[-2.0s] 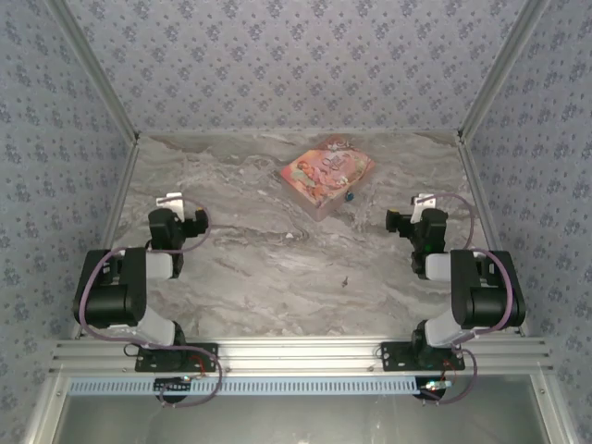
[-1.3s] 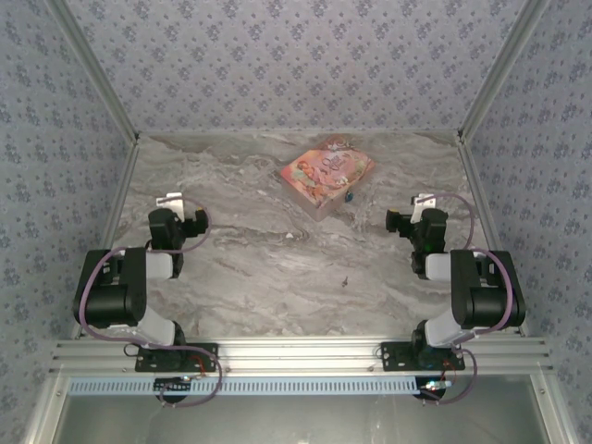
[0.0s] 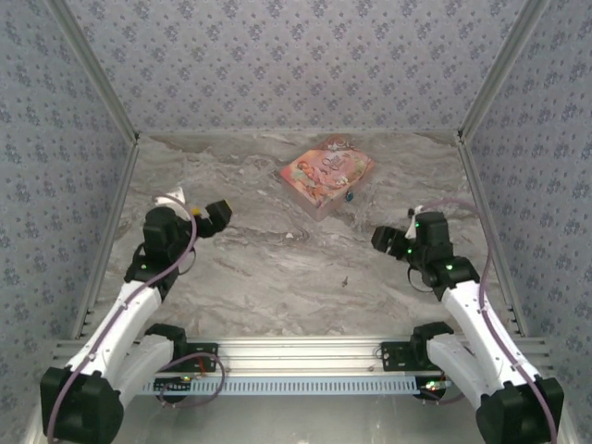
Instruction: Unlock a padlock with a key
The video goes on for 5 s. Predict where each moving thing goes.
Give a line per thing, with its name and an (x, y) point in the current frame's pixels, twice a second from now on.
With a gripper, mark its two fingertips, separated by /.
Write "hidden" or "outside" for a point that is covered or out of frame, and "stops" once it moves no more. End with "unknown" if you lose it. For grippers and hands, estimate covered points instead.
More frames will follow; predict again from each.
small metal key: (345, 281) hidden hidden hidden hidden hidden (335, 223) (333, 221) (329, 216) (324, 209) (325, 215)
robot's left gripper: (196, 209)/(222, 200) (226, 225)/(250, 216) (222, 220)/(246, 212) (222, 222)/(247, 213) (223, 223)/(248, 214) (240, 211)/(262, 202) (299, 207)/(314, 203) (325, 217)/(333, 215) (331, 216)/(332, 216) (319, 203)/(319, 203) (322, 209)/(322, 209)
robot's right gripper: (378, 232)/(401, 240) (341, 282)/(359, 284) (339, 279)/(351, 279) (343, 282)/(349, 282) (344, 281)/(344, 281) (342, 263)/(342, 263) (340, 226)/(340, 226) (339, 224)/(339, 224) (337, 222)/(338, 223) (357, 212)/(367, 215) (332, 224)/(338, 218)

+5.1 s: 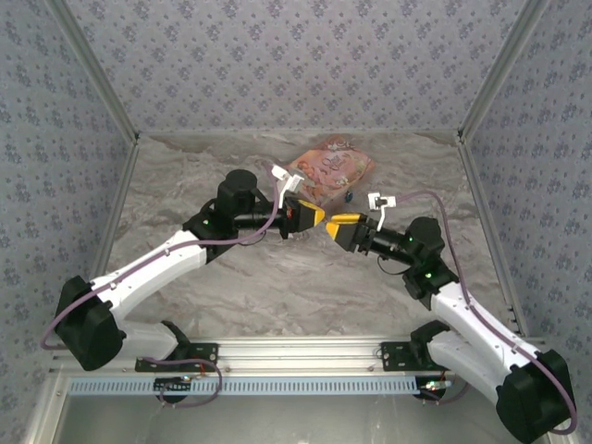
small metal key: (326, 216) (325, 217) (324, 217) (324, 219) (334, 222) (348, 227) (349, 230) (350, 232) (351, 234) (349, 235) (344, 237)
small blue padlock: (349, 196) (349, 196) (349, 196) (349, 196) (349, 196) (349, 196) (349, 196) (346, 200) (324, 220) (298, 230) (290, 228)
pink illustrated box: (327, 179) (327, 179) (327, 179) (327, 179) (327, 179) (327, 179) (327, 179) (327, 181) (319, 194) (307, 201) (304, 202)
robot's left gripper: (322, 210)/(322, 210) (322, 211)/(322, 211) (321, 211)/(321, 211) (318, 207)/(322, 211) (276, 186)/(298, 185) (290, 215)/(313, 204) (299, 212)/(320, 198) (296, 215)/(316, 202) (263, 227)/(283, 212) (236, 214)/(256, 200) (229, 209)/(252, 197)
robot's right gripper: (328, 223)/(332, 217) (323, 221)/(326, 218) (323, 220)/(324, 220) (322, 223)/(322, 223) (343, 227)/(343, 227) (350, 233)/(350, 233) (351, 234)/(351, 234) (353, 237)/(354, 237) stops

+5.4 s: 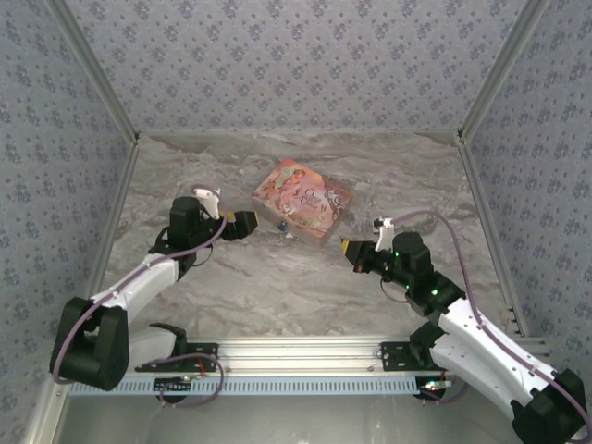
small metal key: (340, 238) (315, 228) (306, 216) (309, 218) (310, 219) (310, 219) (310, 219) (310, 219) (309, 219) (310, 217) (322, 240)
small blue padlock: (283, 227) (285, 228) (284, 228) (283, 228) (284, 228) (285, 228) (285, 228) (286, 228) (286, 227) (290, 224) (299, 222)
robot's left gripper: (231, 213)/(255, 212) (255, 224)/(274, 230) (269, 225)/(282, 229) (273, 223)/(285, 227) (277, 223)/(288, 227) (280, 224)/(290, 228) (282, 224)/(293, 228) (287, 226)/(296, 229) (288, 226)/(293, 228) (289, 226)/(293, 227) (298, 231)/(302, 231)
robot's right gripper: (344, 242)/(344, 242) (318, 230)/(319, 230) (308, 216)/(309, 216) (310, 220)/(311, 220) (310, 220)/(310, 220) (309, 220)/(310, 220) (309, 220)/(310, 220) (309, 221)/(309, 221) (309, 221)/(309, 221) (310, 220)/(311, 220) (324, 242)/(325, 242)

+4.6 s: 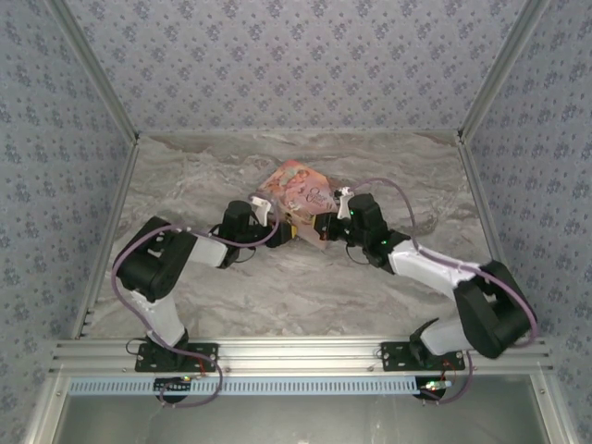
small metal key: (310, 216) (325, 246) (324, 248) (320, 240) (319, 236) (320, 237) (319, 235) (317, 236) stops
small blue padlock: (291, 223) (301, 222) stops
pink illustrated box: (306, 202) (315, 205) stops
robot's left gripper: (291, 226)/(296, 227) (302, 230)/(306, 229) (305, 228)/(309, 226) stops
robot's right gripper: (313, 217)/(314, 217) (325, 253)/(326, 253) (324, 255)/(325, 254) (318, 243)/(319, 243) (319, 239)/(320, 238) (320, 241)/(321, 241) (320, 239)/(321, 239) (318, 240)/(318, 240) (318, 239)/(319, 238) (317, 238)/(318, 238) (314, 231)/(315, 231)

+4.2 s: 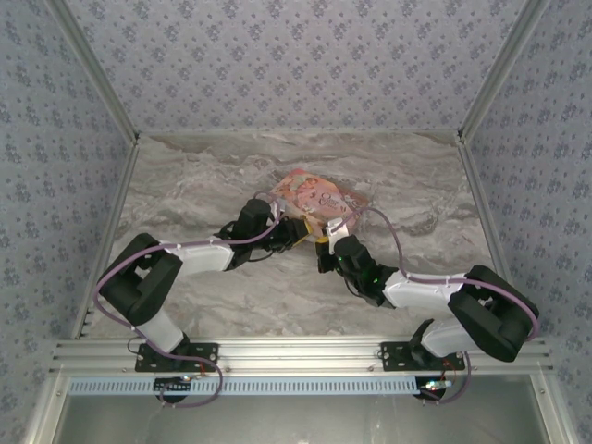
small metal key: (317, 235) (316, 233) (315, 231) (314, 229) (312, 236) (311, 243) (307, 243) (307, 243) (311, 244) (314, 244) (316, 243)
small blue padlock: (305, 222) (305, 220) (305, 219) (304, 217) (305, 228) (306, 239) stops
robot's left gripper: (307, 231)/(310, 228) (307, 231)/(310, 228) (306, 225)/(309, 222) (306, 225)/(309, 222) (308, 240)/(314, 232) (297, 238)/(305, 226) (299, 239)/(303, 230) (303, 240)/(305, 233) stops
robot's right gripper: (318, 239)/(318, 238) (317, 236)/(317, 236) (312, 229)/(313, 228) (313, 230)/(313, 230) (314, 243)/(314, 243) (311, 245)/(312, 245) (308, 246)/(308, 246) (307, 246)/(307, 246) (307, 245)/(307, 245) (317, 242)/(332, 244) (317, 249)/(337, 231)

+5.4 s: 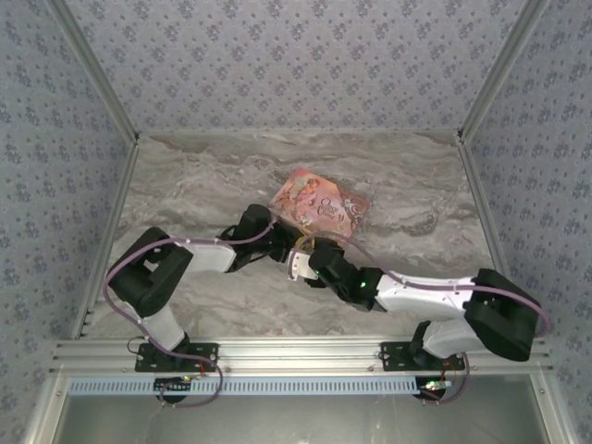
small blue padlock: (304, 237) hidden hidden hidden (304, 238) (308, 235) (314, 236) (315, 239) (317, 241) (316, 241) (320, 233)
pink illustrated box: (320, 208) (320, 208) (321, 208) (321, 207) (321, 205) (323, 205) (324, 204) (327, 204) (331, 203) (331, 203) (328, 197)
robot's left gripper: (306, 238)/(306, 236) (307, 240)/(307, 238) (308, 239)/(308, 237) (308, 237)/(308, 235) (309, 235)/(309, 233) (309, 238)/(310, 231) (296, 245)/(302, 229) (262, 225)/(273, 208) (242, 219)/(257, 202) (260, 199)/(279, 186) (279, 202)/(293, 196)
robot's right gripper: (308, 261)/(314, 241) (308, 246)/(313, 232) (306, 243)/(307, 239) (307, 240)/(307, 240) (309, 236)/(309, 236) (310, 236)/(311, 236) (316, 240)/(316, 240) (327, 249)/(327, 249) (332, 243)/(348, 255) (331, 237)/(353, 247) (334, 221)/(355, 229)

